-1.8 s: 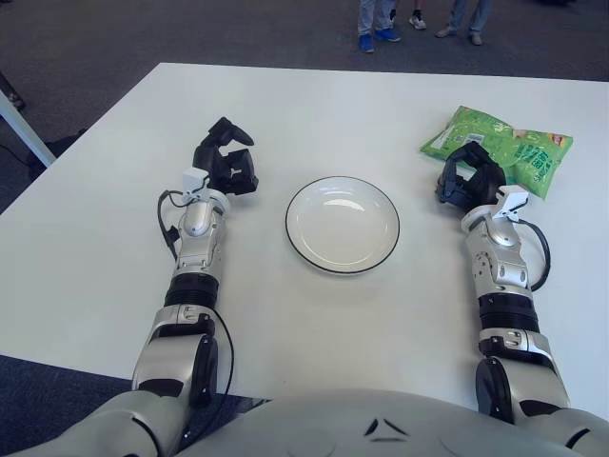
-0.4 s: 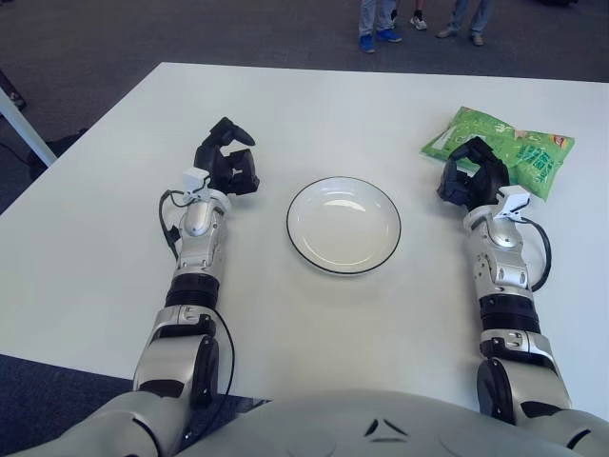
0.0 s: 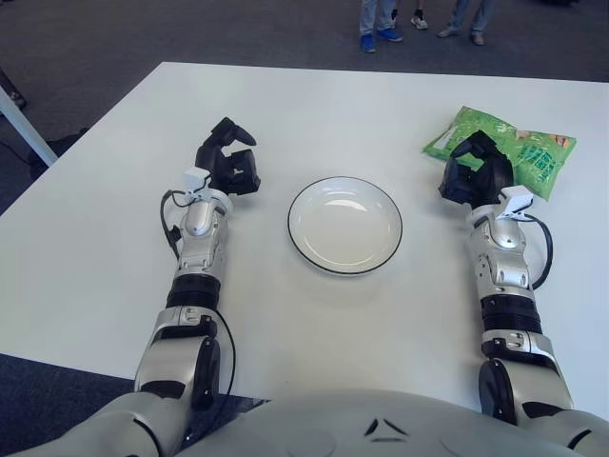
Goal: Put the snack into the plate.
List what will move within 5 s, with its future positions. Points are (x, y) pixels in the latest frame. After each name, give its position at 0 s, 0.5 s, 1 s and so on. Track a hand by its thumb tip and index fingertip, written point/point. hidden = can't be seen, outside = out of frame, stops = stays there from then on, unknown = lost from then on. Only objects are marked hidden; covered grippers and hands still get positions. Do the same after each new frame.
right robot hand: (451, 159)/(451, 155) (452, 161)/(454, 157) (463, 149)/(470, 143) (481, 132)/(492, 122) (489, 138)/(505, 118) (492, 129)/(510, 99) (494, 130)/(506, 95) (496, 131)/(501, 91) (495, 135)/(497, 93) (489, 145)/(492, 106) (483, 152)/(488, 117)

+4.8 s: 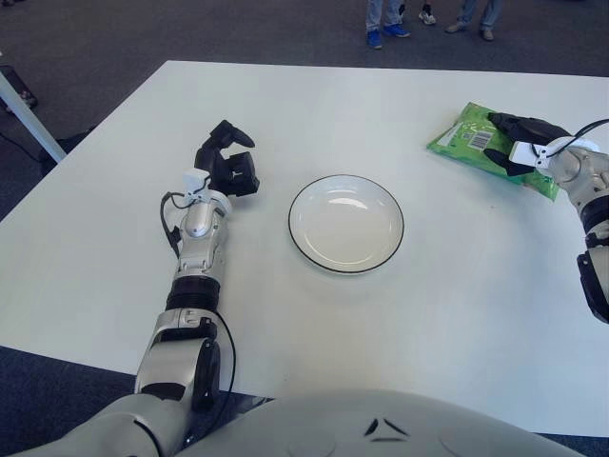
green snack bag: (508, 149) (506, 151) (505, 152) (505, 153) (506, 151) (506, 147) (507, 146) (506, 145) (503, 140) (498, 134) (490, 127)
right robot hand: (484, 150)/(488, 116) (482, 153)/(488, 117) (481, 156)/(490, 119) (481, 159)/(495, 121) (482, 161)/(500, 122) (485, 160)/(505, 119) (489, 157)/(509, 117) (492, 153)/(512, 114) (489, 144)/(511, 108) (486, 135)/(508, 100) (481, 124)/(503, 89)

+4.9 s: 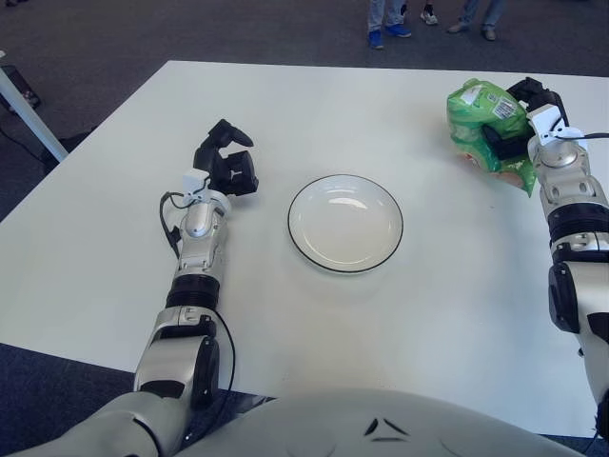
green snack bag: (494, 129) (476, 116) (458, 103) (442, 108) (426, 113) (410, 119) (395, 128) (381, 137) (367, 150) (358, 169) (357, 186)
right robot hand: (483, 128)/(505, 93) (470, 112)/(492, 73) (457, 96)/(479, 53) (440, 106)/(454, 57) (423, 116)/(429, 61) (407, 126)/(405, 67) (395, 137)/(386, 81) (383, 149)/(367, 95) (373, 163)/(350, 112) (369, 178)/(341, 132) (370, 193)/(336, 151)

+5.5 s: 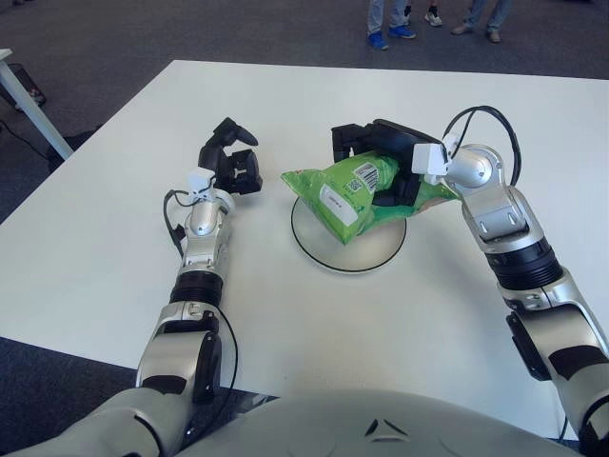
green snack bag: (363, 195) (364, 204) (363, 212) (363, 215) stops
right robot hand: (373, 201)/(338, 162) (376, 210)/(339, 172) (377, 215)/(336, 178) (381, 216)/(328, 170) (389, 209)/(327, 150) (404, 190)/(337, 114) (417, 166)/(357, 87) (429, 140)/(384, 66) (440, 131)/(408, 75) (450, 125)/(431, 92) (461, 119)/(454, 108)

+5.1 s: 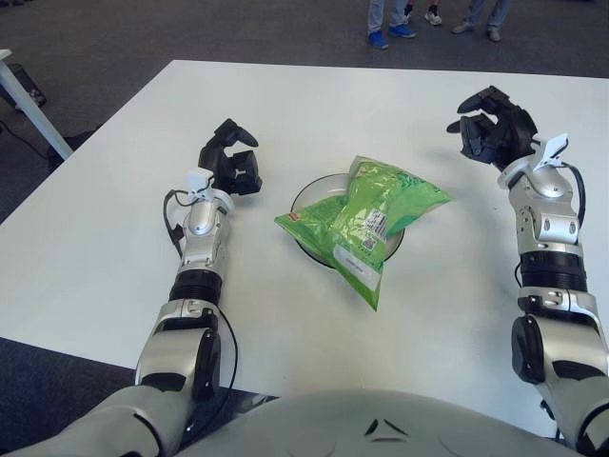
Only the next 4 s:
right robot hand: (463, 118)/(459, 111) (464, 136)/(461, 130) (464, 154)/(463, 148) (464, 162)/(463, 157) (463, 163)/(462, 159) (463, 164)/(461, 161) (462, 165)/(460, 162) stops

